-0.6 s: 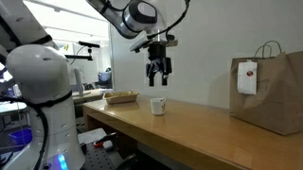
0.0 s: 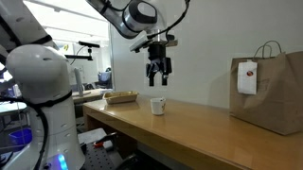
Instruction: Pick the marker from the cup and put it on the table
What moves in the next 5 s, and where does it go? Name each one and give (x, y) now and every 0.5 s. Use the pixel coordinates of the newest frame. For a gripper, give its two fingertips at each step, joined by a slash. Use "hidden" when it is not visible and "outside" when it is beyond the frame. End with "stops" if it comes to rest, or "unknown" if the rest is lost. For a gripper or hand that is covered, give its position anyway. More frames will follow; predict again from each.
gripper: (165, 86)/(152, 86) (165, 85)/(152, 86) (169, 88)/(154, 89) (173, 92)/(158, 94) (166, 93)/(154, 95) (162, 94)/(154, 96) (160, 97)/(155, 99) (161, 99)/(156, 101) (162, 100)/(157, 101) (162, 103)/(158, 104) (163, 104)/(161, 105)

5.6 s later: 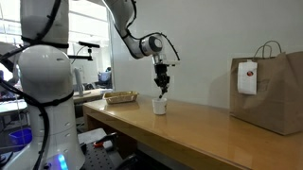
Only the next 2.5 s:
white marker with black cap: (164, 92) (176, 84) (184, 91) (186, 100) (188, 109) (189, 116)
gripper: (166, 92)/(164, 93) (178, 85)/(175, 85) (186, 93)/(183, 94) (193, 103)/(188, 103) (197, 91)/(184, 92) (180, 80)/(166, 80)

